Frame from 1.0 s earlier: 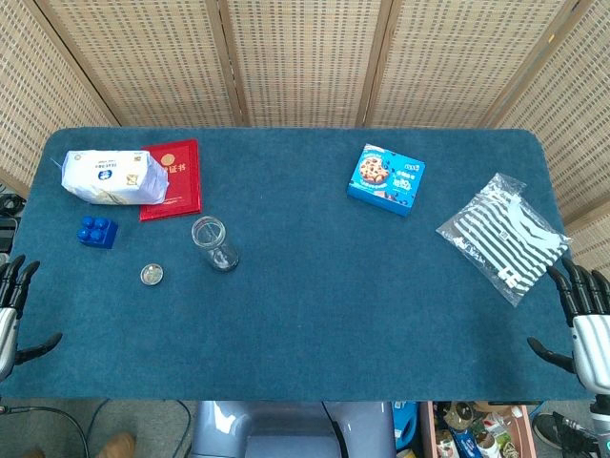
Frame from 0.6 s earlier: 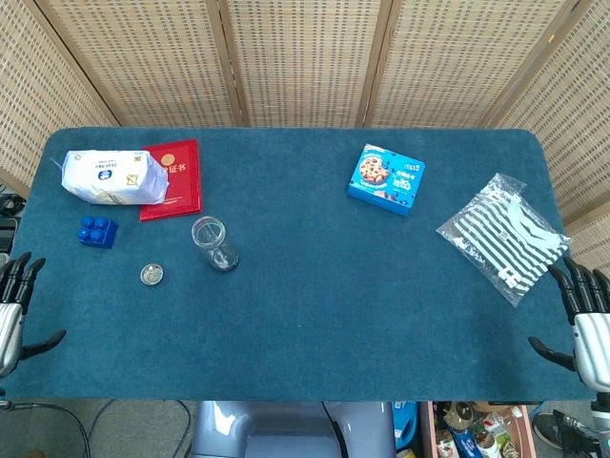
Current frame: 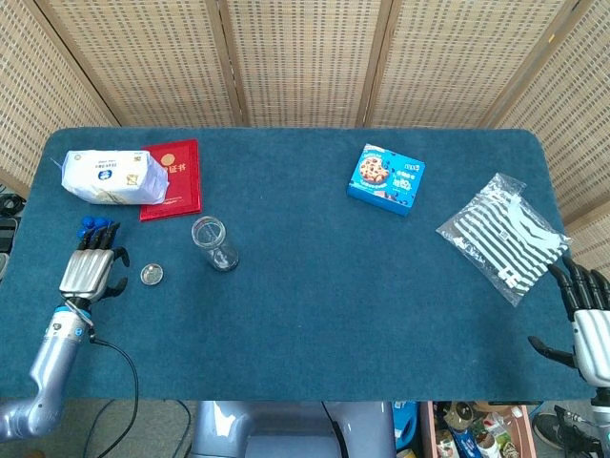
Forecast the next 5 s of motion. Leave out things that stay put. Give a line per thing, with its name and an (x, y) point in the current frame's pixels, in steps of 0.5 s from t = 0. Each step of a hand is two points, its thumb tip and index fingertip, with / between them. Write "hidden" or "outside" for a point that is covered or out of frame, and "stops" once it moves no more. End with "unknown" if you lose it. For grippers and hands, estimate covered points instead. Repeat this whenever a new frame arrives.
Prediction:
small round metal tea strainer: (152, 275) (152, 275) (152, 275) (152, 275) (151, 274) (149, 271) (156, 255) (188, 225) (204, 223) (208, 229) (208, 232)
left robot hand: (126, 279)/(128, 265) (137, 278)/(139, 267) (143, 277)/(144, 268) (147, 275)/(149, 269) (148, 274)/(149, 271) (146, 271)/(147, 267) (153, 254)/(154, 250) (184, 223)/(185, 218) (200, 219)/(202, 215) (204, 224)/(206, 220) (204, 227)/(209, 208)

